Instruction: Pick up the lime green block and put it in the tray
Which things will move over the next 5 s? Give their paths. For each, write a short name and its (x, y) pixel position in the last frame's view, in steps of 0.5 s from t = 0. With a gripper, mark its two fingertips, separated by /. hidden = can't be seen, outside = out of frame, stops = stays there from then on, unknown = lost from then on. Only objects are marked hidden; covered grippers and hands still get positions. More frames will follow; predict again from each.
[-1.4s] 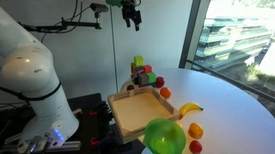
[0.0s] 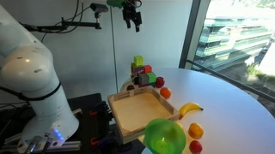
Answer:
gripper: (137, 32)/(130, 29) (138, 36)/(131, 33) (139, 40)/(132, 38) (138, 44)/(131, 42) (140, 48)/(133, 46) (142, 52)/(135, 50) (142, 55)/(136, 52) (142, 58)/(135, 55) (140, 61)/(136, 59) (140, 60)/(136, 58) (139, 59)/(136, 57)

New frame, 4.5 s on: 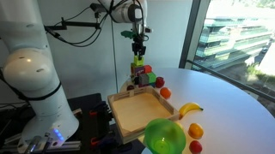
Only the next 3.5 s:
lime green block: (139, 60) (137, 63) (136, 66) (135, 68) (135, 74) (136, 82) (137, 91) (138, 98)
gripper: (140, 60)/(136, 59) (139, 59)/(136, 57) (137, 62)/(134, 60) (134, 68)/(132, 66) (134, 74)/(132, 72) (135, 71)/(131, 67) (129, 62)/(126, 57) (130, 52)/(126, 49)

